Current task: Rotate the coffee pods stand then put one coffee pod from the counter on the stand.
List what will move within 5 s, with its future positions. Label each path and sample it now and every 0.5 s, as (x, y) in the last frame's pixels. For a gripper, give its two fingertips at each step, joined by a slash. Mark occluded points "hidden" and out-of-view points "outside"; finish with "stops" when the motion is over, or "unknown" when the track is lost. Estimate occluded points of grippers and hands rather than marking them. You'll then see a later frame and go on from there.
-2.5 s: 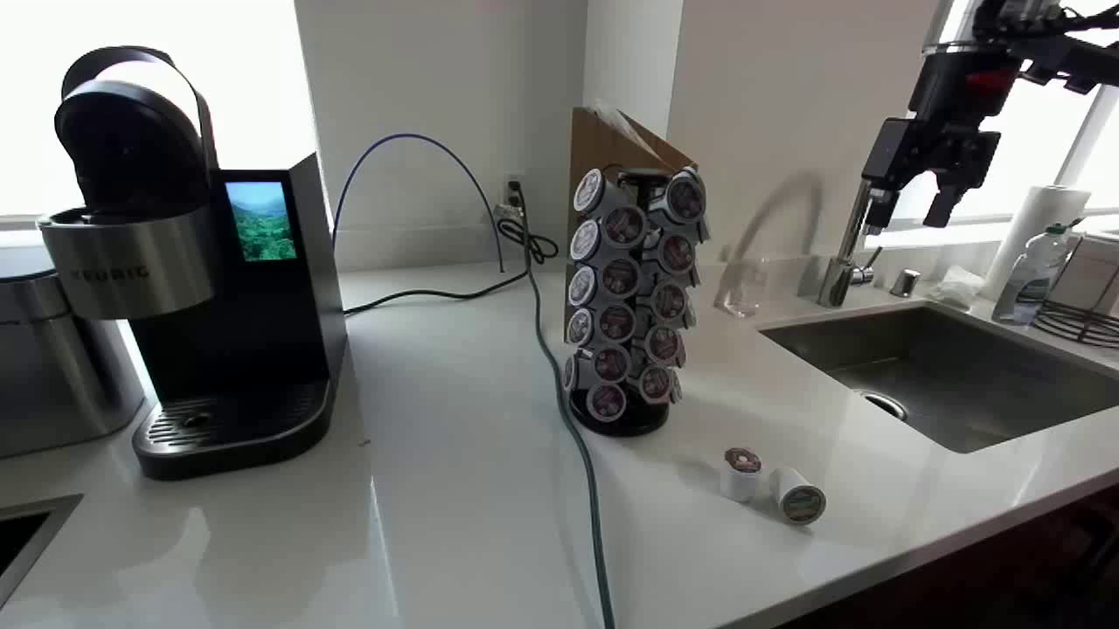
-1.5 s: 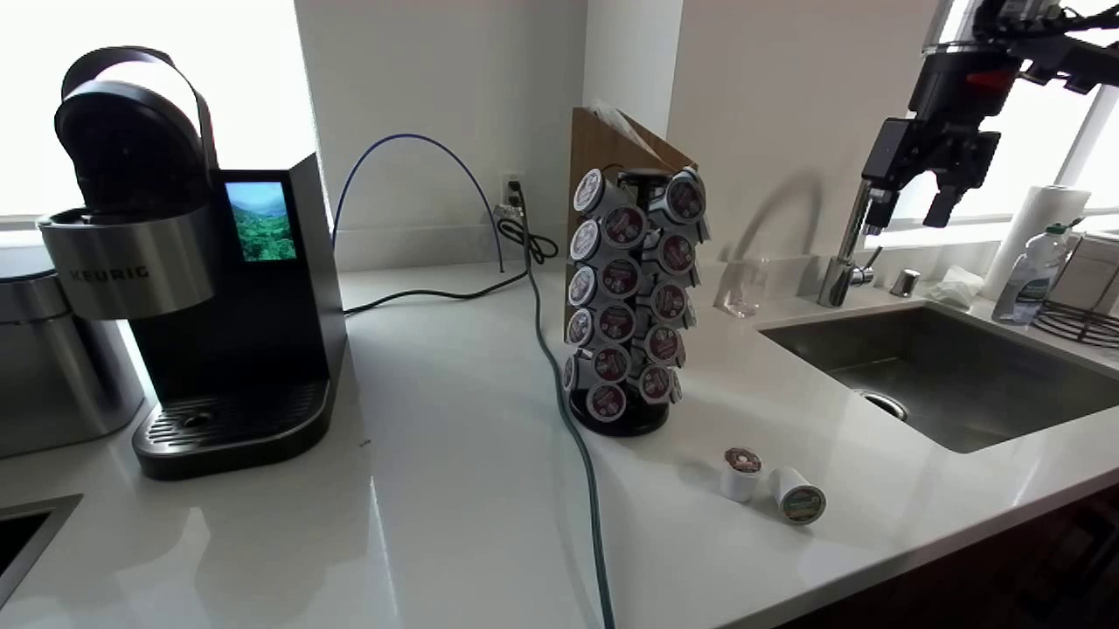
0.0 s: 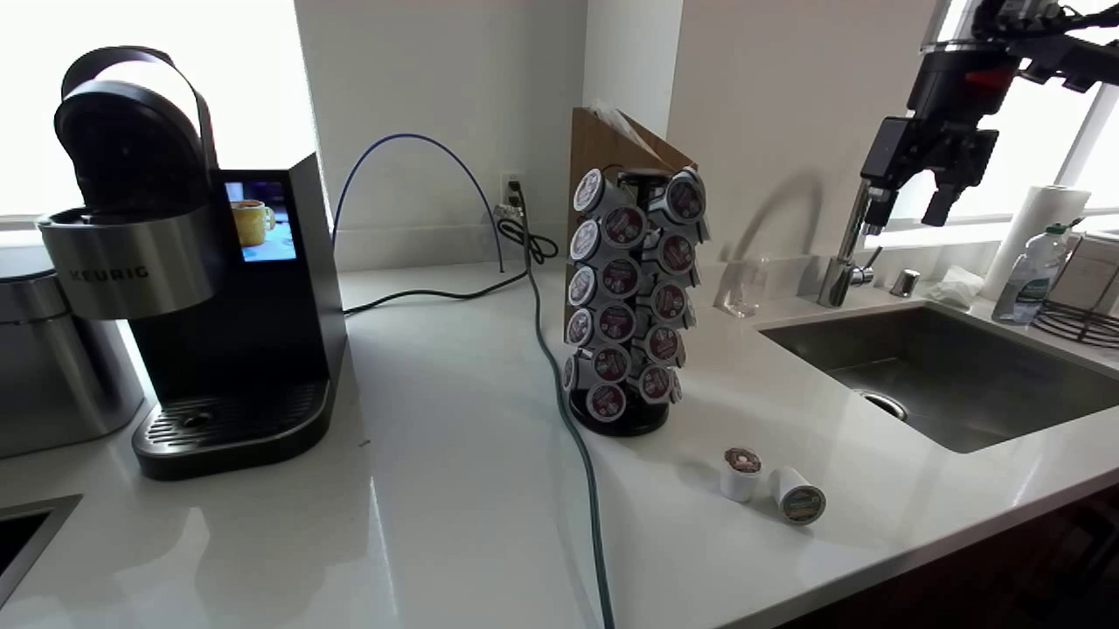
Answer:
gripper: (929, 225)/(877, 226) (873, 170)/(830, 172) (790, 132)/(771, 139) (711, 135)/(707, 143) (680, 140)/(680, 140) (678, 139)/(678, 139) (663, 139)/(663, 139) (648, 150)/(648, 150) (639, 155)/(639, 155) (640, 164)/(640, 164) (640, 165)/(640, 165)

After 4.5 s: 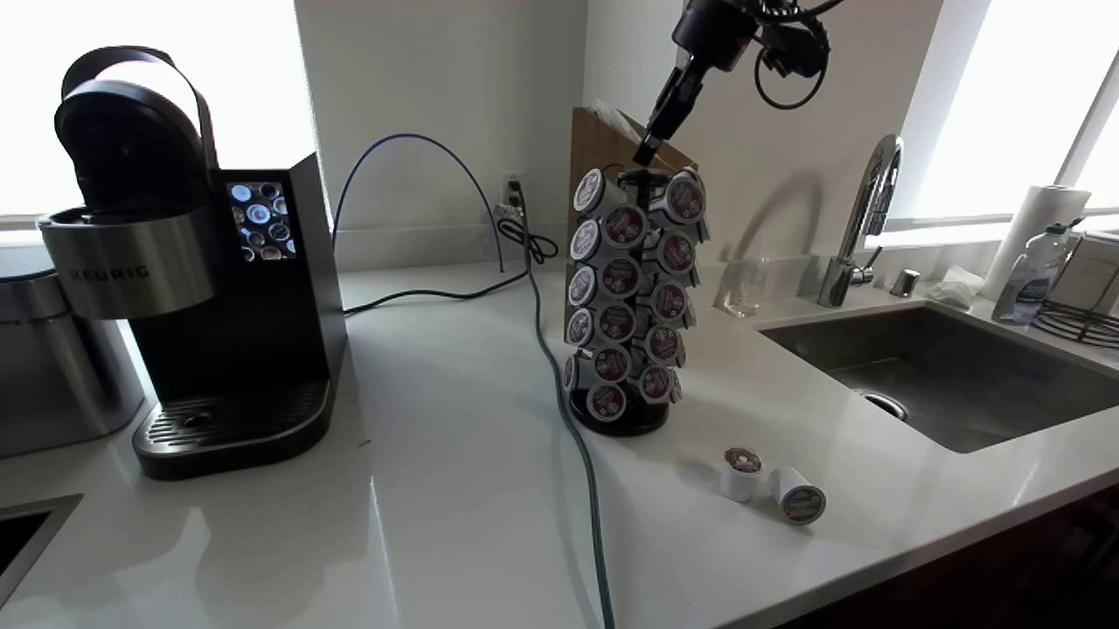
gripper: (640, 164)/(640, 164) (640, 165)/(640, 165) (640, 165)/(640, 165) (644, 166)/(644, 166) (646, 168)/(646, 168) (645, 168)/(645, 168) (644, 168)/(644, 168) (643, 168)/(643, 168) (641, 166)/(641, 166) (647, 100)/(644, 107) (761, 78)/(751, 69)

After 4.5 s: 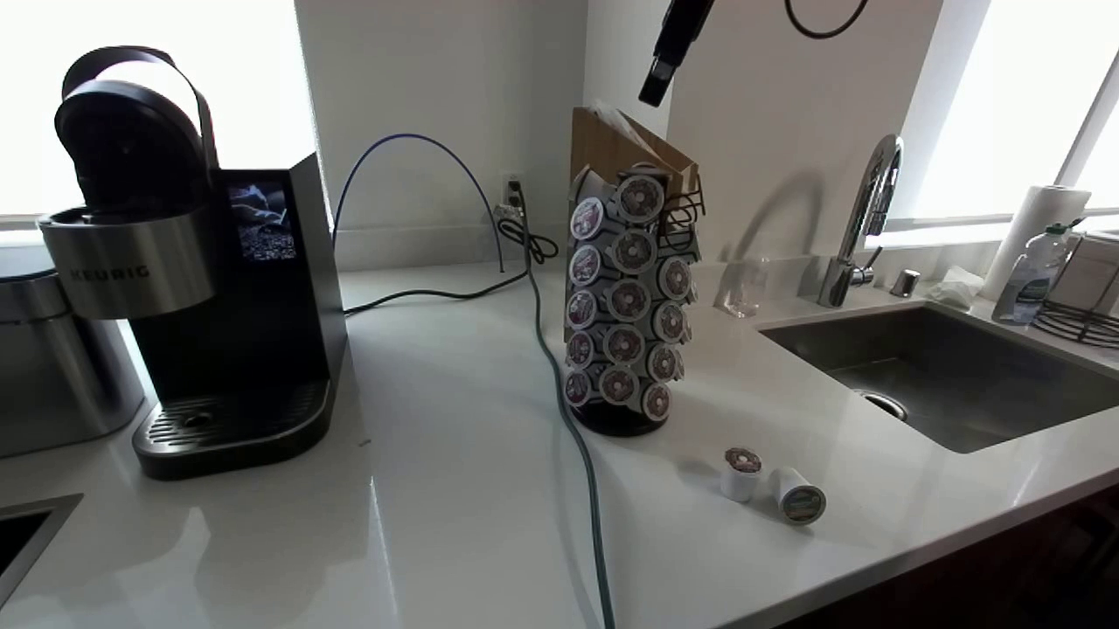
gripper: (652, 98)/(649, 105) (768, 79)/(758, 69) (900, 137)/(871, 137) (940, 233)/(908, 262) (924, 232)/(892, 258) (834, 300)/(797, 324) (802, 361)/(764, 387) (799, 358)/(760, 382) (788, 394)/(749, 419) (783, 421)/(743, 448) (767, 428)/(725, 455)

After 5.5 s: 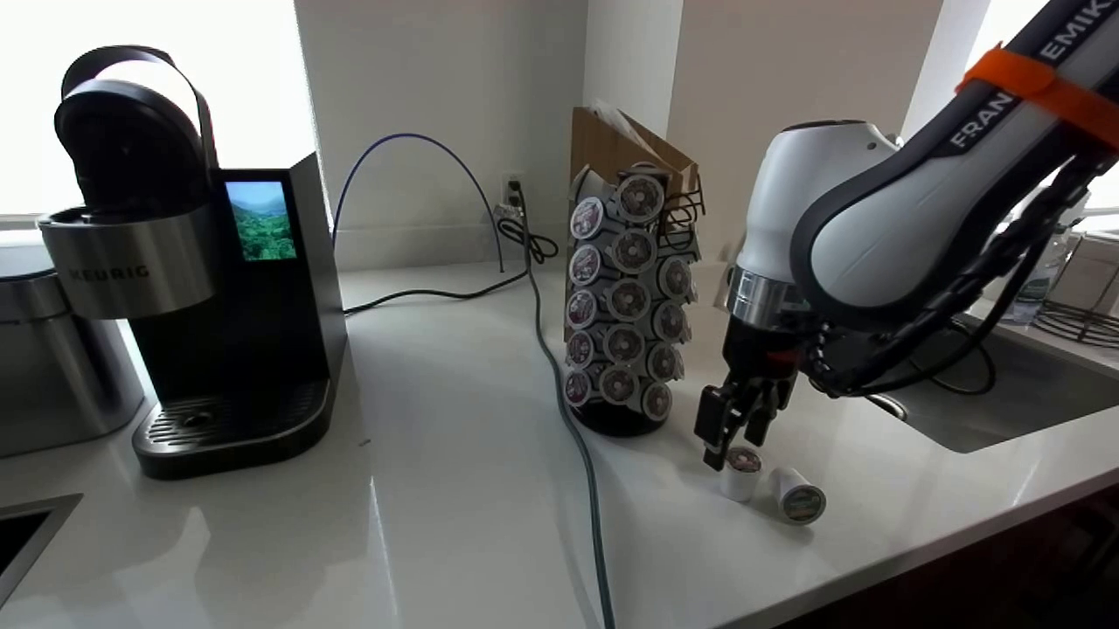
white coffee pod with brown lid: (740, 474) (738, 477) (723, 447) (700, 398) (698, 313) (728, 246) (749, 224) (743, 200) (734, 189) (726, 177) (716, 187)
gripper: (751, 441)/(714, 466) (742, 455)/(718, 471) (738, 452)/(713, 468) (704, 376)/(676, 393) (704, 287)/(672, 306) (741, 214)/(711, 237) (759, 191)/(737, 223) (759, 177)/(741, 212) (757, 172)/(740, 206) (743, 147)/(727, 181) (730, 163)/(715, 196)

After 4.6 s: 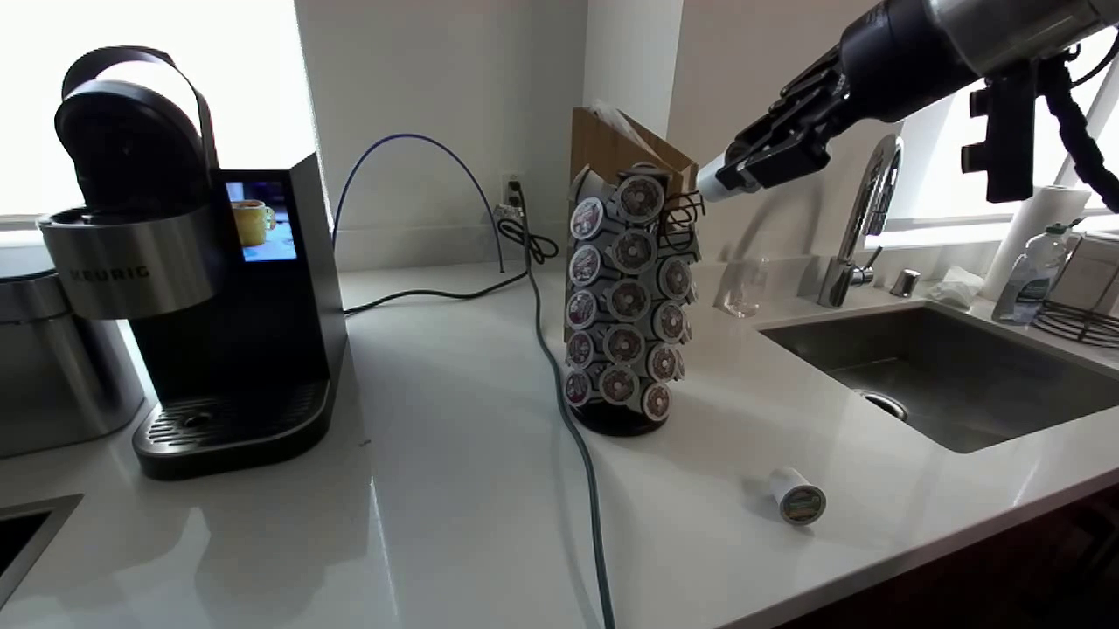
white coffee pod with brown lid: (724, 175) (714, 190) (705, 205) (694, 218) (687, 223) (680, 227) (681, 227) (680, 227) (651, 225) (622, 222) (594, 219)
gripper: (738, 149)/(722, 182) (727, 164)/(712, 197) (718, 182)/(706, 216) (707, 197)/(696, 231) (697, 203)/(688, 238) (689, 210)/(680, 244) (686, 214)/(677, 249) (691, 208)/(678, 260) (687, 216)/(674, 281) (708, 249)/(697, 312) (731, 281)/(717, 341)

